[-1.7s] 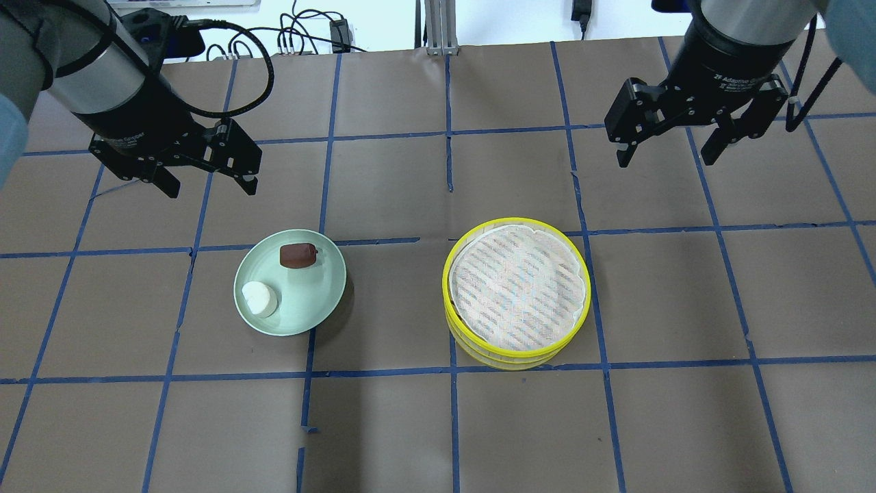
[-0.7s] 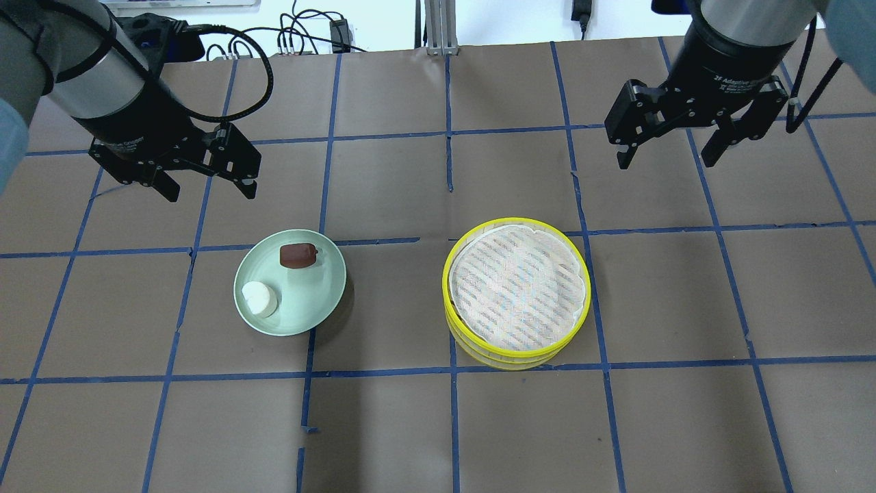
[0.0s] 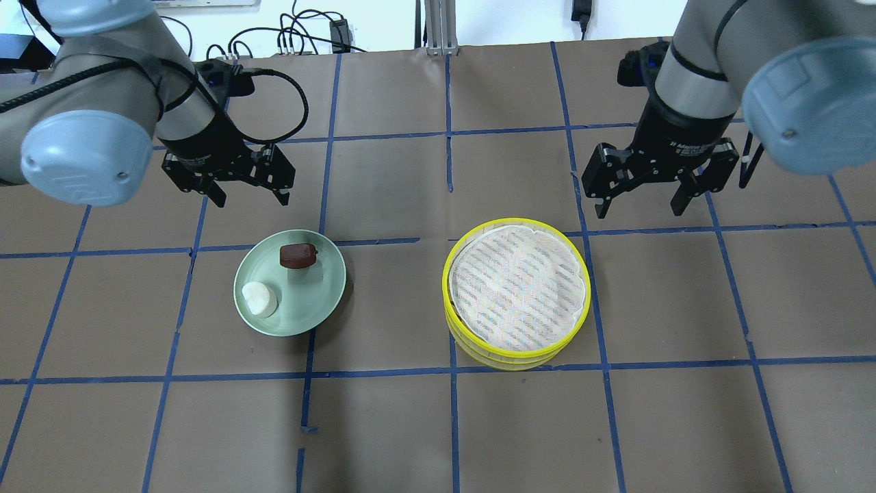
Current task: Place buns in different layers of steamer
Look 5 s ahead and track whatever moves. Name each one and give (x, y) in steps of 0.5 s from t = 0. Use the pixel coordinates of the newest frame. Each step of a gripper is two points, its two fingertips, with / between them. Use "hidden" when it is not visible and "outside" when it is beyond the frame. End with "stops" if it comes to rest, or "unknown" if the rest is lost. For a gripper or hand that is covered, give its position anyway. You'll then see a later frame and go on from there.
white bun: (259, 299) (259, 299) (259, 299) (259, 299) (260, 300) (248, 276) (261, 252) (330, 241) (429, 248) (474, 257) (469, 270)
yellow-rimmed steamer layer: (516, 290) (516, 290) (516, 290) (516, 290) (516, 290) (521, 277) (560, 251) (638, 235) (686, 242) (694, 245) (693, 246)
robot's left gripper: (225, 202)/(283, 200) (230, 236)/(283, 234) (221, 264)/(271, 263) (230, 278)/(277, 273) (248, 292)/(268, 289) (248, 269)/(253, 268) (237, 235)/(243, 234) (321, 228)/(325, 227) (427, 234)/(430, 232) (475, 250)/(480, 248) (461, 257)/(494, 240)
robot's right gripper: (601, 210)/(671, 208) (570, 253)/(629, 251) (561, 268)/(616, 267) (563, 274)/(610, 272) (578, 276)/(592, 275) (585, 271)/(590, 271) (618, 241)/(624, 241) (716, 228)/(722, 228) (765, 238)/(771, 238) stops

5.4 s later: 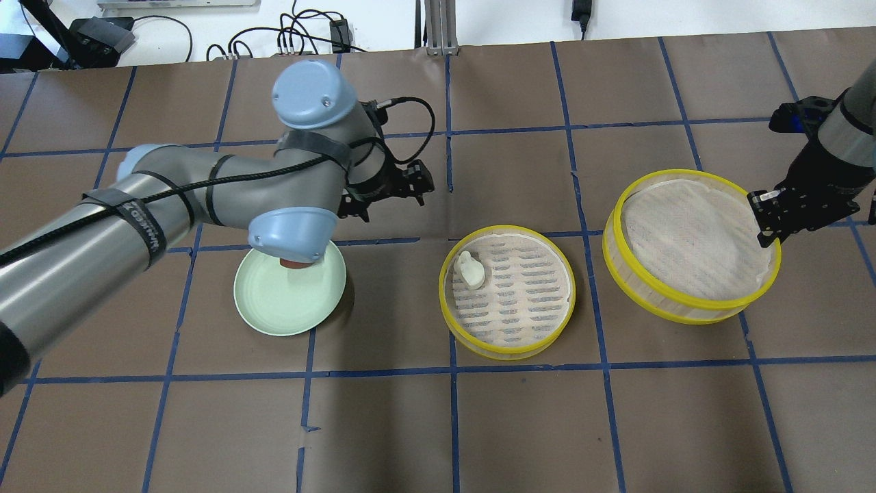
yellow-rimmed steamer layer: (691, 246) (615, 241) (570, 253) (531, 267) (514, 276) stops
robot's left gripper: (371, 217)/(421, 201) (229, 172)/(284, 158) (170, 160)/(235, 144) (184, 178)/(251, 164) (192, 181)/(262, 177) (192, 182)/(262, 180) (194, 191)/(264, 188) (194, 192)/(264, 189) (196, 191)/(266, 188) (237, 207)/(298, 202) (268, 230)/(320, 225)
robot's right gripper: (763, 241)/(769, 241) (691, 231)/(697, 231) (599, 240)/(605, 240) (586, 255)/(592, 255) (579, 262)/(585, 261) (578, 265)/(583, 264) (577, 265)/(582, 264) (577, 270)/(584, 269) (561, 241)/(614, 235) (591, 168)/(662, 164) (597, 145)/(673, 144)

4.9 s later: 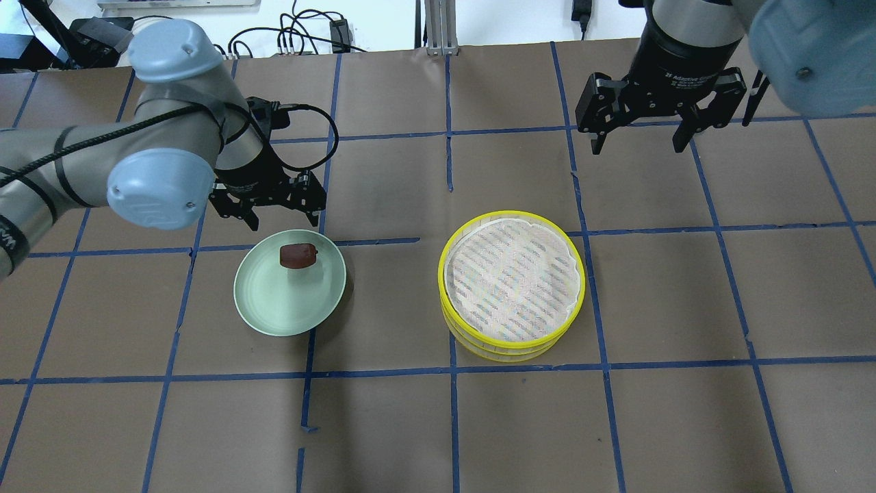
brown bun: (298, 255) (298, 255) (298, 255) (298, 253) (295, 240) (292, 226) (372, 231) (466, 239) (519, 257) (541, 283) (550, 294)
robot's left gripper: (257, 225)/(312, 221) (274, 240)/(323, 237) (265, 245)/(313, 240) (268, 249)/(315, 244) (284, 249)/(304, 247) (286, 221)/(294, 220) (361, 206)/(368, 203) (472, 222)/(479, 218) (507, 243)/(530, 228) (467, 214)/(521, 190) (323, 157)/(379, 146)

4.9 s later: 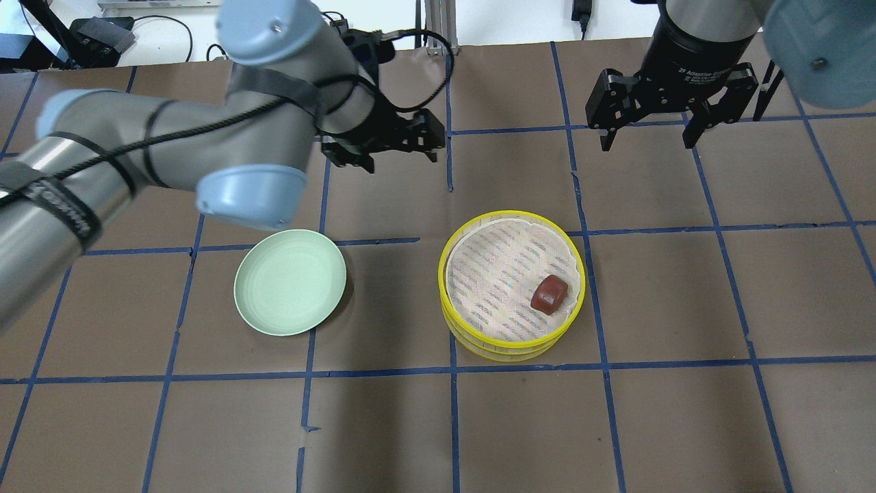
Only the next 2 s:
robot's left gripper: (373, 167)/(429, 155) (205, 157)/(268, 141) (144, 170)/(214, 157) (153, 179)/(224, 171) (162, 186)/(236, 184)

